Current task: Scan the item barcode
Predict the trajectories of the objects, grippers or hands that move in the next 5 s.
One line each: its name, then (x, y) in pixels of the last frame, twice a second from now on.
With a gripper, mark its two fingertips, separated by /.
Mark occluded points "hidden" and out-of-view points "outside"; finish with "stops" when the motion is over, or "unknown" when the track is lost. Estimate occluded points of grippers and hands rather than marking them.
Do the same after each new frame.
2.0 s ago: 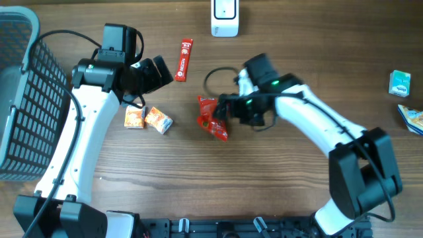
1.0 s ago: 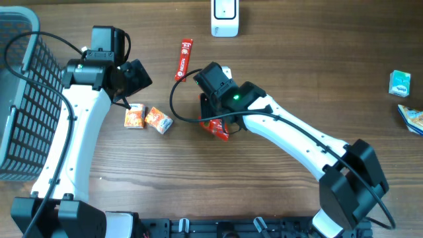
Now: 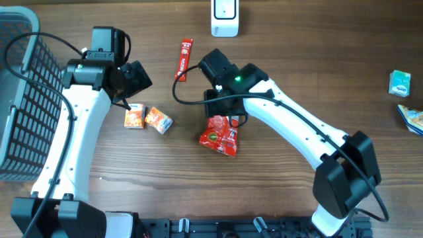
red snack bag: (220, 131) (220, 131) (218, 129) (216, 126) (213, 124) (215, 115) (229, 97) (243, 74) (237, 69) (231, 79) (249, 59)
robot's right gripper: (210, 109)/(230, 108) (227, 133)/(229, 133) (223, 120)/(241, 122) (210, 125)/(234, 132) (209, 132)/(224, 142) (222, 128)/(223, 128) (234, 115)/(235, 115) (252, 86)/(253, 86) (235, 88)/(236, 88) (232, 97)/(233, 97) (263, 88)/(264, 87)

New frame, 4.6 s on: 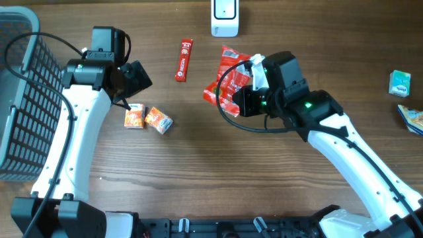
red snack bag: (230, 81) (253, 53) (276, 25) (269, 15) (256, 11) (247, 9) (241, 7) (242, 9) (300, 3) (396, 22) hidden
robot's right gripper: (234, 97)/(235, 97) (268, 82)/(270, 82) (278, 52)/(279, 52) (278, 18)/(279, 18) (268, 21)/(268, 21) (256, 12)/(256, 12) (254, 9)/(255, 8) (254, 14)/(254, 14) outside (416, 34)/(417, 34) outside

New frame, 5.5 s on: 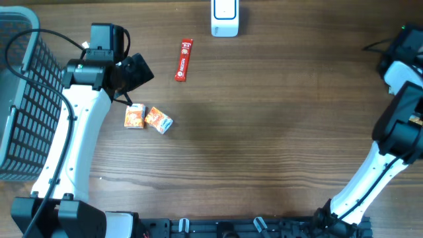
robot's left gripper: (112, 90)/(143, 72) (113, 90)/(144, 72) (113, 90)/(144, 73) (113, 96)/(144, 78) (113, 103)/(144, 86) (112, 109)/(144, 92) (112, 110)/(144, 93) (85, 112)/(111, 87) (78, 112)/(102, 85) stops
robot's right gripper: outside outside (360, 55)/(390, 53) (262, 50)/(286, 58) (209, 51)/(229, 57) (185, 56)/(203, 62) (175, 60)/(196, 65) (172, 100)/(193, 96) (164, 134)/(178, 111) (146, 139)/(161, 112) (162, 104)/(183, 93)

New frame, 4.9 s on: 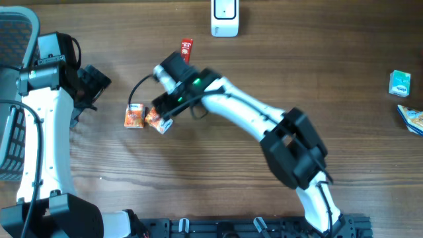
orange tissue pack: (159, 120) (159, 120) (162, 117) (178, 98) (194, 80) (214, 63) (244, 50) (242, 50) (242, 50) (244, 39) (251, 18)
robot's right gripper: (158, 110)/(181, 96) (158, 114)/(172, 108) (156, 121)/(168, 119) (160, 122)/(161, 122) (175, 96)/(175, 96) (222, 66)/(222, 67) (250, 55)/(250, 55) (249, 56)/(248, 57) (249, 56)/(248, 57) (248, 49)/(248, 49) (258, 15)/(259, 15)

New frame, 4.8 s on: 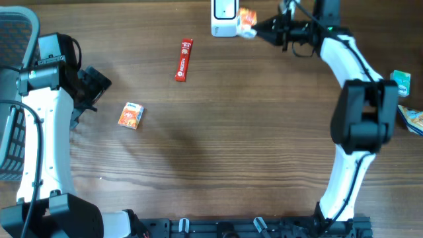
orange tissue pack: (247, 22) (256, 13) hidden hidden hidden hidden hidden hidden hidden (421, 101) (421, 101)
robot's right gripper: (252, 28)/(252, 29) (258, 17)/(259, 17) (242, 4)/(244, 4) outside (238, 6)/(239, 6) outside/(310, 0) (413, 41)/(414, 42) outside outside outside (405, 55)/outside

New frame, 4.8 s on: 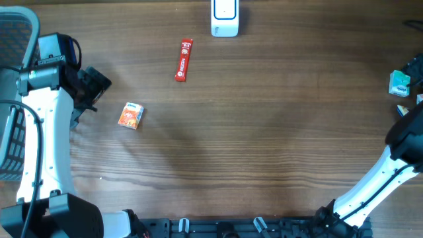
robot's left gripper: (77, 116)/(101, 88) (77, 116)/(101, 88) (77, 116)/(101, 88) (77, 116)/(101, 88) (77, 116)/(101, 88) (75, 104)/(98, 77) (79, 81)/(106, 56) outside/(25, 55) (3, 115)/(31, 75) stops
robot's right gripper: (416, 74)/outside (403, 9)/(419, 35) (276, 34)/(297, 43) (181, 78)/(209, 75) (160, 94)/(191, 96) (162, 97)/(192, 99) (161, 95)/(191, 97) (119, 96)/(149, 95) (117, 115)/(146, 115) (123, 115)/(147, 114) (130, 116)/(150, 115)

